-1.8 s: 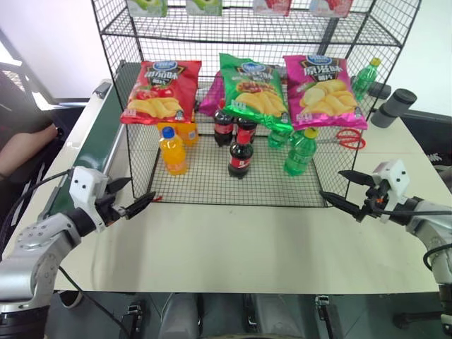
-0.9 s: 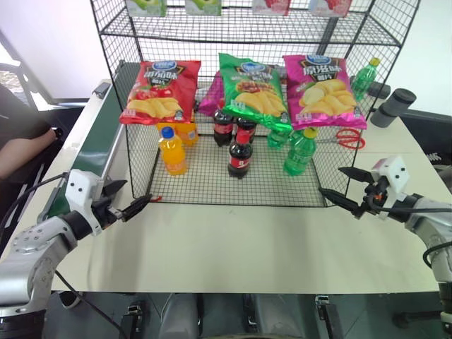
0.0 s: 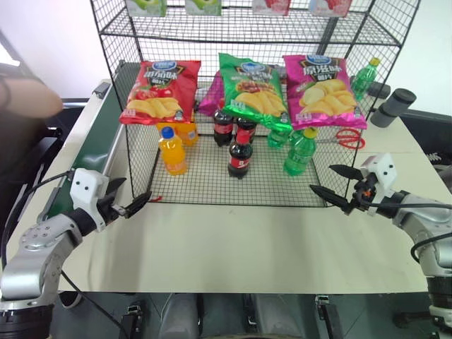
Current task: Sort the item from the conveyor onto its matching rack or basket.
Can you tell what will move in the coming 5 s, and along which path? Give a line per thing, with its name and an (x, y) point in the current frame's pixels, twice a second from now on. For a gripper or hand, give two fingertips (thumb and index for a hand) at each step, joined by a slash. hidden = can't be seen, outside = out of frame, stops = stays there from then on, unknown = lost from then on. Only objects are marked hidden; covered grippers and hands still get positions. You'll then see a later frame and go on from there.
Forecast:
cola bottle with red cap: (240, 155) (240, 155) (231, 164) (101, 74) (70, 29) (120, 51) (116, 60) (112, 68) (106, 77) (101, 87) (94, 97)
left gripper: (126, 178)/(151, 191) (127, 179)/(152, 192) (128, 178)/(153, 191) (128, 176)/(153, 189) (125, 175)/(151, 188) (116, 172)/(143, 184) (74, 161)/(109, 166) (61, 162)/(98, 163) (65, 162)/(102, 163) (66, 159)/(103, 161) (72, 160)/(108, 162)
right gripper: (328, 167)/(309, 185) (325, 169)/(306, 187) (321, 168)/(302, 187) (317, 166)/(299, 185) (314, 166)/(296, 185) (310, 165)/(292, 184) (290, 163)/(272, 183) (254, 159)/(234, 181) (242, 161)/(223, 185) (243, 162)/(225, 187) (244, 164)/(227, 188)
human hand: outside (239, 135)/(253, 131) (218, 140)/(233, 136) outside outside (91, 15)/(104, 14) outside outside outside outside outside

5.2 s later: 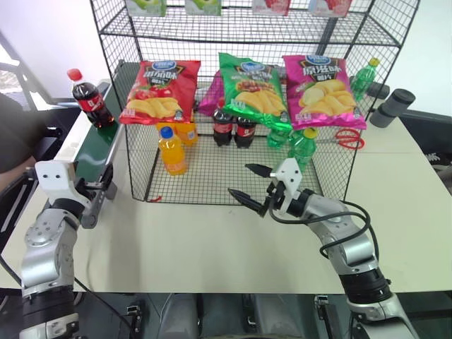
cola bottle with red cap: (92, 102) (84, 114) (77, 129) (68, 145) (57, 163) (47, 174) (157, 172) (196, 180) (230, 186) (233, 186) (234, 185)
left gripper: (76, 161)/(111, 163) (71, 165)/(107, 165) (47, 177)/(83, 168) (48, 173)/(85, 166) (49, 176)/(83, 169) (44, 178)/(71, 171) (150, 178)/(177, 191) (190, 183)/(213, 201) (223, 186)/(242, 208) (226, 186)/(244, 209) (227, 184)/(243, 211)
right gripper: (244, 165)/(227, 189) (244, 166)/(227, 190) (241, 168)/(225, 192) (240, 168)/(223, 191) (237, 169)/(221, 194) (237, 169)/(220, 195) (239, 158)/(227, 184) (237, 161)/(221, 185) (234, 165)/(215, 189) (238, 176)/(216, 192) (238, 176)/(216, 191)

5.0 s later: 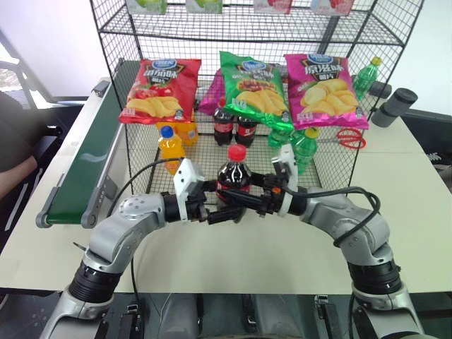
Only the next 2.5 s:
cola bottle with red cap: (234, 185) (238, 172) (236, 164) (236, 160) stops
left gripper: (227, 184)/(243, 211) (213, 182)/(230, 208) (191, 176)/(211, 198) (173, 171)/(196, 191) (174, 172)/(198, 191) (172, 174)/(194, 193)
right gripper: (238, 176)/(216, 191) (242, 165)/(221, 175) (241, 157)/(221, 165) (242, 153)/(221, 159) (249, 139)/(220, 150) (272, 155)/(253, 177)

